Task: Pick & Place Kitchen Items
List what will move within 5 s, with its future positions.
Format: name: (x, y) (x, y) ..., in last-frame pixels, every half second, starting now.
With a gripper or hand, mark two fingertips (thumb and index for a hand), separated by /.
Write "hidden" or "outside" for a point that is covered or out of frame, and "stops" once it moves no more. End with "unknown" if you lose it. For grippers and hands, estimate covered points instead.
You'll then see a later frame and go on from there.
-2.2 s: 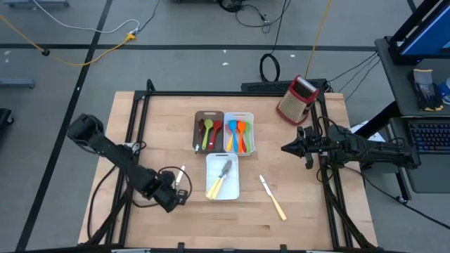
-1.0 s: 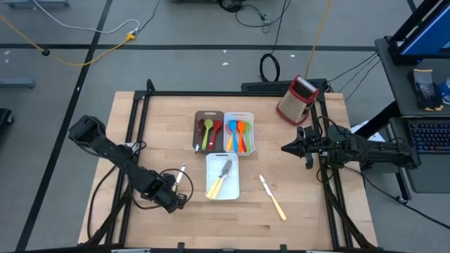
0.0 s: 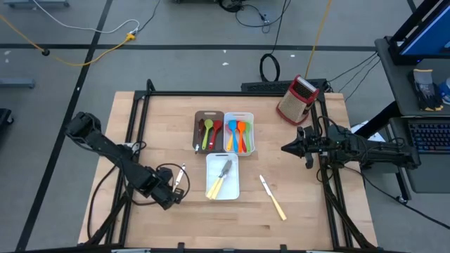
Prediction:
yellow-handled knife: (174, 187) (174, 187) (174, 187) (174, 187) (174, 187) (174, 187) (175, 186) (180, 185) (197, 183) (208, 181) (215, 179)
robot's left gripper: (168, 194)/(169, 195) (167, 193)/(168, 194) (164, 190)/(167, 191) (166, 190)/(175, 194) (165, 197)/(174, 201) (167, 199)/(171, 201) (168, 198)/(170, 199) (177, 197)/(179, 198) (192, 194)/(194, 195) (208, 195)/(209, 194) (217, 195)/(219, 195)

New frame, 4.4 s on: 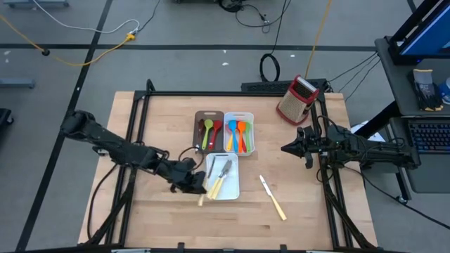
yellow-handled knife: (207, 182) (213, 179) (220, 177) (226, 179) stops
robot's left gripper: (204, 193)/(205, 193) (216, 198)/(218, 197) (219, 187)/(221, 187) (216, 189)/(222, 188) (219, 184)/(224, 183) (199, 170)/(201, 171) (195, 163)/(196, 163) (190, 161)/(190, 161) (177, 154)/(178, 154) (173, 152)/(173, 153) (173, 152)/(173, 152)
robot's right gripper: (281, 149)/(281, 149) (281, 150)/(281, 150) (281, 151)/(281, 151) (281, 151)/(281, 151) (282, 154)/(282, 154) (283, 156)/(283, 156) (281, 154)/(281, 154) (278, 156)/(278, 156) (272, 151)/(272, 151) (266, 164)/(266, 164) (267, 190)/(267, 190)

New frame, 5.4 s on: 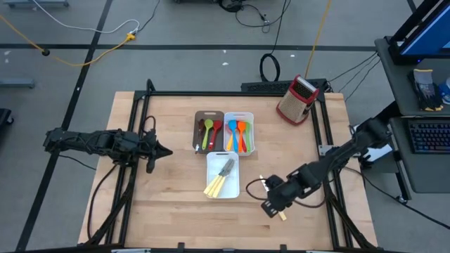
robot's right gripper: (274, 208)/(274, 208) (273, 210)/(276, 208) (275, 210)/(282, 206) (273, 210)/(281, 207) (278, 211)/(286, 210) (277, 214)/(286, 214) (280, 210)/(288, 211) (282, 208)/(288, 209) stops

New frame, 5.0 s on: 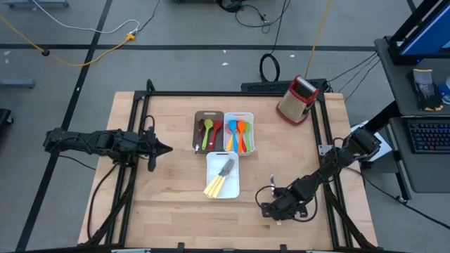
yellow-handled knife: (276, 200) (274, 180) (250, 182) (232, 189) (227, 188) (228, 181) (229, 179) (231, 181) (227, 181) stops
robot's right gripper: (283, 206)/(286, 206) (275, 200)/(278, 200) (248, 201)/(250, 201) (231, 205)/(232, 206) (229, 212)/(232, 214) (228, 195)/(231, 197) (228, 190)/(231, 192) (231, 198)/(234, 200) (231, 192)/(235, 195) (229, 191)/(233, 194) (229, 193)/(229, 193)

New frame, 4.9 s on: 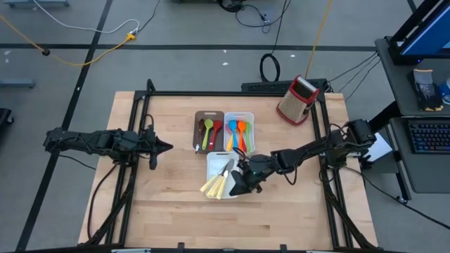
robot's right gripper: (230, 194)/(231, 194) (234, 183)/(234, 183) (251, 163)/(251, 163) (270, 156)/(270, 156) (278, 152)/(278, 152) (277, 151)/(277, 151) (274, 155)/(274, 154) (283, 152)/(283, 152) (289, 152)/(289, 152) (286, 155)/(286, 155) (285, 157)/(285, 157)

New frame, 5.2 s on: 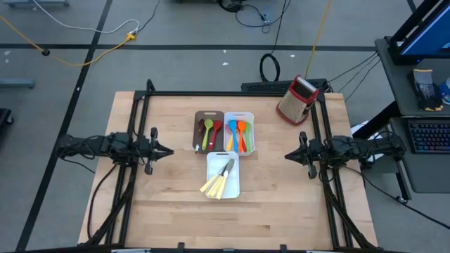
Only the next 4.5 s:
gloved human hand: outside outside outside outside outside outside outside (425, 203)/(409, 203) (413, 167)/(395, 170) (412, 167)/(395, 170)

